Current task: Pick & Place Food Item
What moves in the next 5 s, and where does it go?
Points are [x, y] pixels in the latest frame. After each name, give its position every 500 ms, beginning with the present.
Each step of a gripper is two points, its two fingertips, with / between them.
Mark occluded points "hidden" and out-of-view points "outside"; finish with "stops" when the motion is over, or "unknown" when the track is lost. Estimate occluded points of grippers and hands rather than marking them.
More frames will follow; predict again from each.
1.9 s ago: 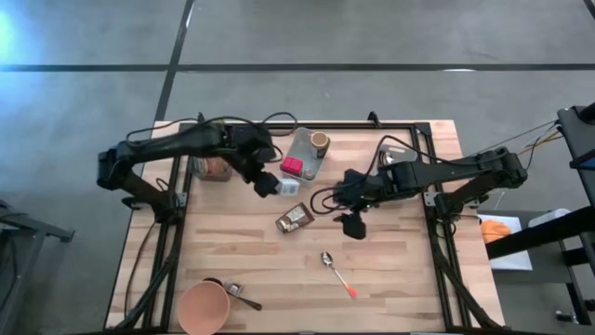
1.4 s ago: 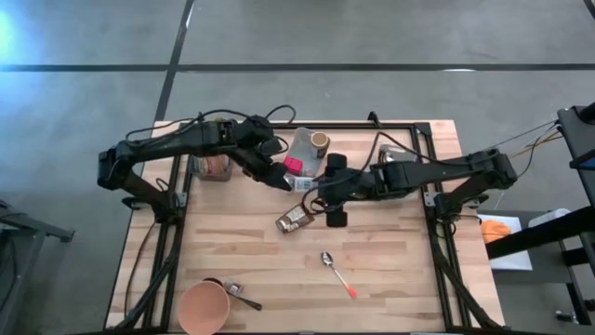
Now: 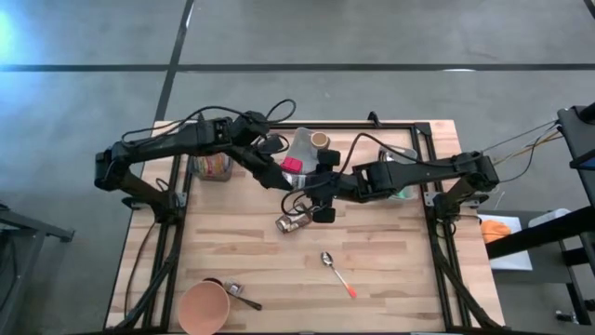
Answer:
clear bottle with white cap: [297, 181] [295, 175] [309, 156] [309, 165] [304, 180] [301, 186] stops
robot's left gripper: [285, 183]/[291, 189] [271, 150]/[276, 165] [275, 130]/[275, 148] [274, 142]/[275, 157] [281, 159]/[284, 175] [291, 170]/[293, 186] [295, 176]/[295, 192] [297, 176]/[297, 188] [298, 178]/[297, 192] stops
robot's right gripper: [306, 189]/[307, 176] [304, 189]/[308, 176] [306, 174]/[307, 161] [311, 182]/[310, 171] [305, 197]/[303, 187] [302, 202]/[300, 192] stops

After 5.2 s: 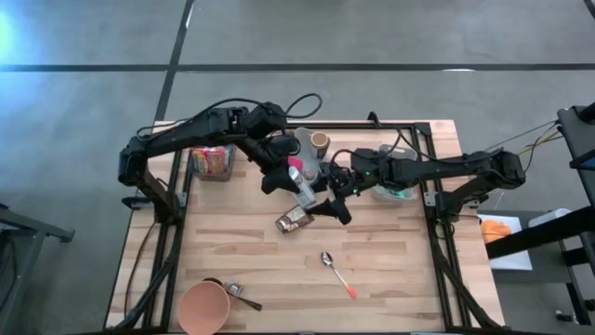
clear bottle with white cap: [301, 187] [300, 165] [301, 159] [301, 154] stops
robot's left gripper: [297, 181]/[297, 189] [294, 159]/[298, 167] [293, 147]/[299, 154] [295, 138]/[301, 146] [295, 141]/[301, 149] [293, 147]/[299, 156] [292, 150]/[297, 158] [292, 151]/[297, 160] [292, 150]/[298, 160] [292, 147]/[299, 157] [285, 147]/[292, 157]
robot's right gripper: [305, 209]/[301, 193] [310, 211]/[310, 192] [324, 208]/[324, 190] [328, 211]/[328, 192] stops

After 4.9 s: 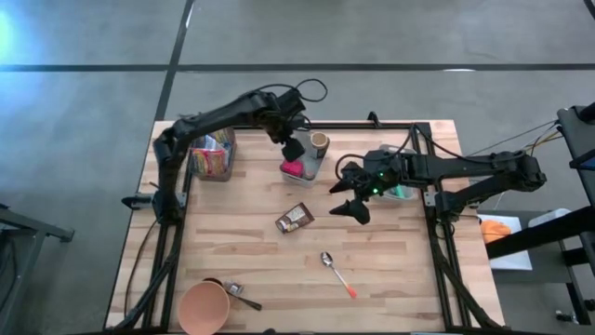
robot's left gripper: [288, 141]/[295, 152] [276, 170]/[284, 181] [274, 206]/[282, 214] [274, 218]/[283, 224] [274, 215]/[282, 222] [275, 208]/[287, 219] [276, 217]/[287, 233] [278, 217]/[289, 234] [280, 213]/[289, 231] [281, 217]/[286, 226] [283, 239]/[284, 242]
robot's right gripper: [330, 213]/[329, 193] [332, 217]/[328, 193] [327, 221]/[328, 200] [318, 234]/[321, 216] [317, 237]/[319, 218] [317, 237]/[319, 218] [317, 236]/[319, 218] [317, 236]/[319, 218] [316, 235]/[319, 217] [316, 235]/[319, 217] [318, 240]/[314, 218]

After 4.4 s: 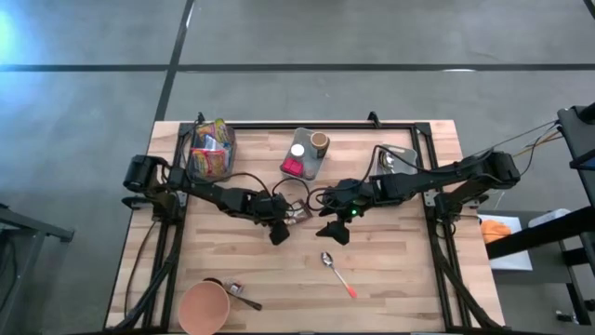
brown and orange food packet: [295, 213] [295, 212] [295, 210] [294, 206] [291, 207] [289, 207] [287, 206] [285, 203] [284, 200] [285, 197] [299, 194]
robot's left gripper: [281, 216]/[286, 227] [283, 235]/[284, 237] [291, 234]/[290, 237] [286, 217]/[285, 218] [284, 217]/[282, 219] [283, 217]/[281, 219] [283, 215]/[280, 217] [288, 203]/[286, 205] [290, 198]/[278, 204] [285, 192]/[271, 196] [287, 180]/[278, 184]
robot's right gripper: [316, 235]/[319, 217] [318, 239]/[316, 217] [318, 238]/[310, 212] [314, 221]/[304, 190] [310, 216]/[301, 185] [306, 209]/[301, 189] [300, 197]/[300, 194] [298, 191]/[298, 191] [298, 187]/[298, 187] stops

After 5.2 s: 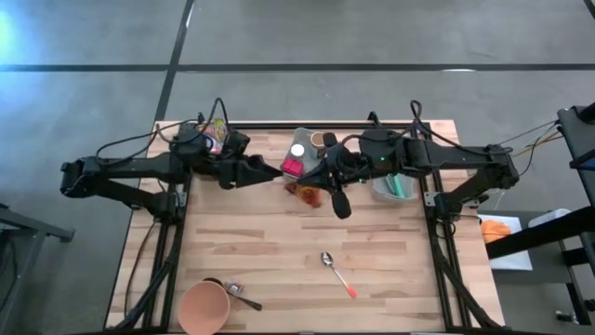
brown and orange food packet: [304, 194] [297, 194] [289, 194] [282, 194] [282, 194] [283, 194] [286, 202] [285, 203] [278, 191] stops
robot's left gripper: [283, 175]/[274, 179] [268, 178]/[261, 184] [257, 184]/[267, 193] [263, 200]/[275, 212] [266, 194]/[277, 210] [268, 198]/[276, 209] [276, 221]/[277, 223] [275, 202]/[275, 203] [272, 196]/[271, 196] [272, 193]/[271, 194] [277, 197]/[276, 198]
robot's right gripper: [298, 182]/[298, 182] [300, 166]/[300, 166] [299, 168]/[299, 168] [294, 174]/[295, 164] [296, 180]/[300, 159] [300, 181]/[305, 159] [305, 190]/[305, 167] [312, 211]/[301, 185] [300, 189]/[294, 158] [292, 194]/[286, 163] [286, 201]/[278, 171]

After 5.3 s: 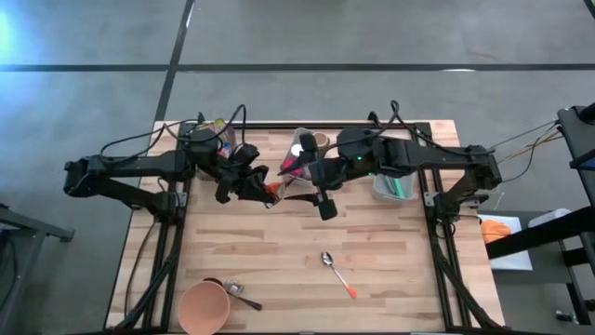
brown and orange food packet: [277, 191] [275, 191] [274, 191] [275, 193] hidden hidden hidden hidden hidden [310, 163] [310, 164]
robot's left gripper: [276, 200]/[274, 201] [274, 202]/[272, 204] [280, 195]/[267, 202] [271, 186]/[265, 189] [257, 180]/[257, 183] [254, 178]/[257, 180] [252, 179]/[257, 182] [248, 185]/[255, 188] stops
robot's right gripper: [285, 197]/[279, 175] [282, 186]/[282, 186] [282, 186]/[282, 186] [290, 184]/[290, 184] [308, 144]/[308, 144] [319, 143]/[319, 143] [315, 148]/[315, 148] [316, 152]/[316, 152] [315, 153]/[315, 153] [315, 160]/[315, 160] [315, 162]/[315, 162]

